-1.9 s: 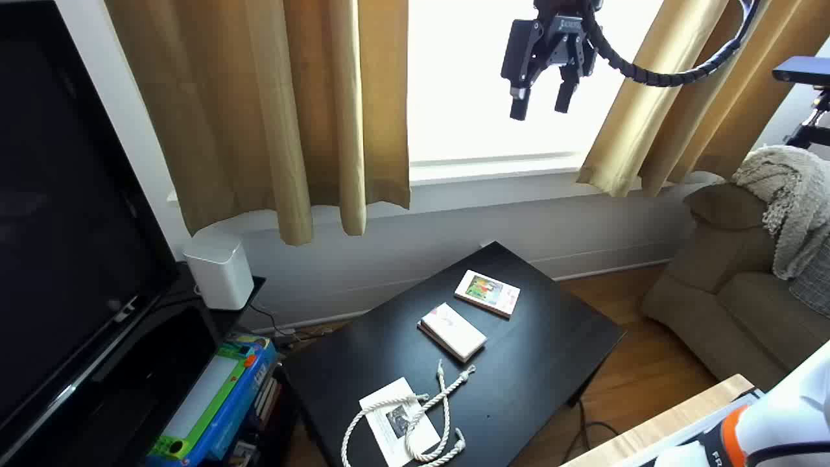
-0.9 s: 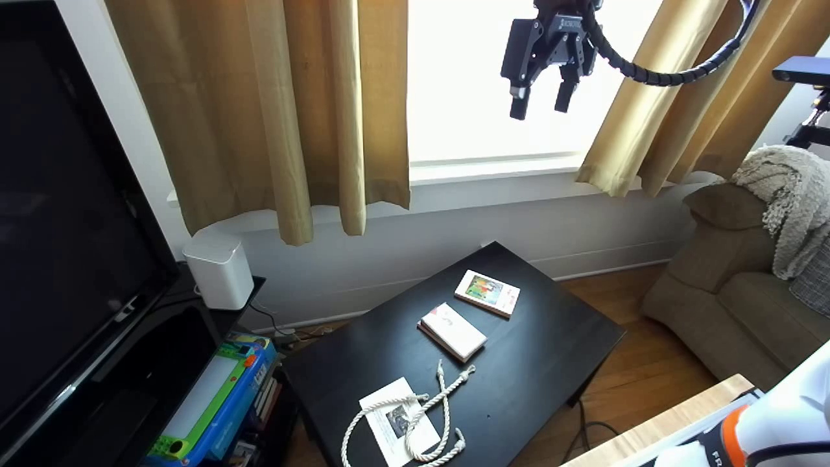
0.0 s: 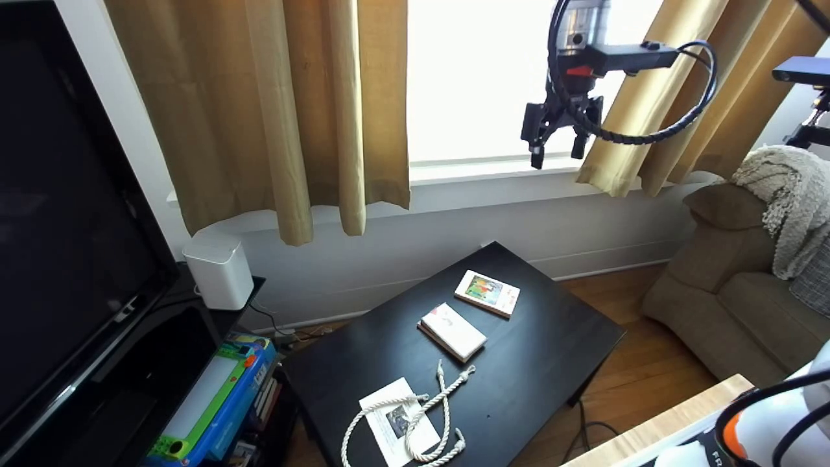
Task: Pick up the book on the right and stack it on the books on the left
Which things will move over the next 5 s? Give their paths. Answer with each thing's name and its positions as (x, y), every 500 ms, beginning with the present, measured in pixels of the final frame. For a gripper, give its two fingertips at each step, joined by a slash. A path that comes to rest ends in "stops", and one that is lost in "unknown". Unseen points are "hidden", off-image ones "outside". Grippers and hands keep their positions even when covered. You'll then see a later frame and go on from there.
gripper: (577, 159)/(540, 168) (545, 193)/(514, 208) (549, 194)/(517, 208) (525, 224)/(496, 236) (508, 244)/(482, 257) (507, 245)/(481, 257) (497, 266)/(472, 279) (492, 271)/(469, 284) (488, 272)/(465, 285) (486, 274)/(464, 287) (481, 277)/(460, 290)

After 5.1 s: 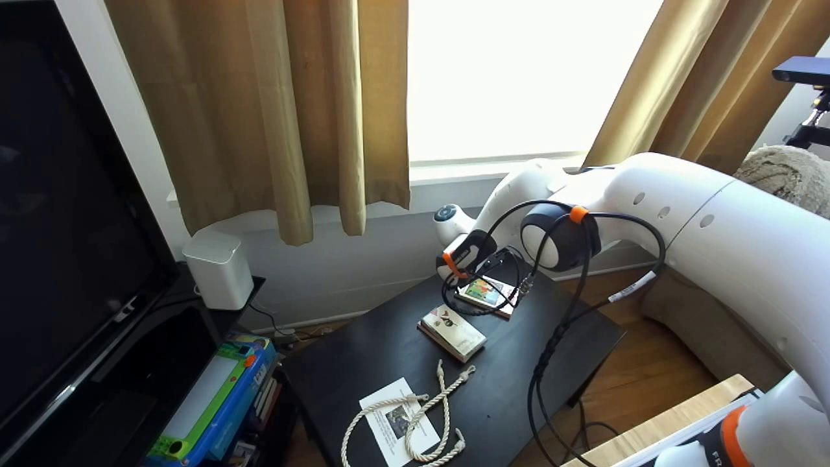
book with colorful cover: (488, 293) (488, 293) (489, 293) (490, 294) (491, 294) (493, 294) (493, 292) (485, 288) (481, 288) (473, 289) (459, 298)
gripper: (480, 277)/(459, 290) (477, 279)/(457, 294) (485, 286)/(466, 302) (490, 290)/(475, 305) (484, 297)/(479, 302) (481, 297)/(480, 298) (480, 294)/(479, 295) (473, 289)/(472, 290) (474, 279)/(473, 280) (471, 276)/(470, 276) (455, 283)/(454, 284)

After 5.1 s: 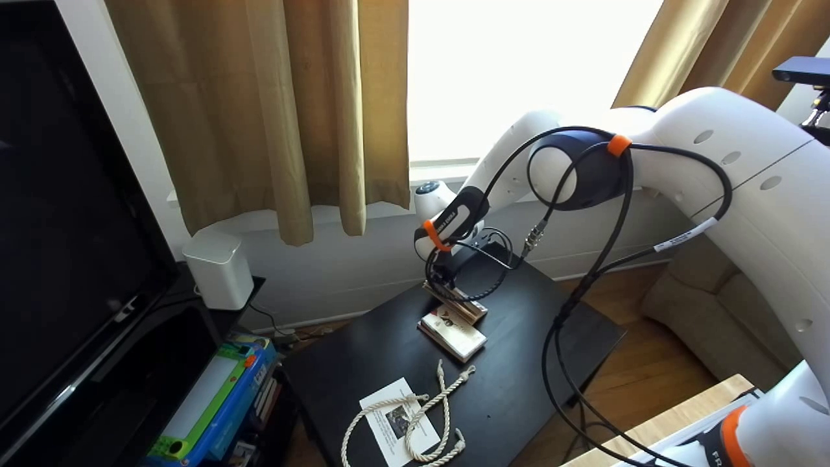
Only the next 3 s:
book with colorful cover: (455, 301) (454, 308) (454, 314) stops
gripper: (453, 286)/(452, 287) (448, 294)/(447, 295) (450, 300)/(449, 300) (449, 310)/(448, 311) (445, 315)/(444, 315) (440, 312)/(434, 315) (436, 293)/(418, 304)

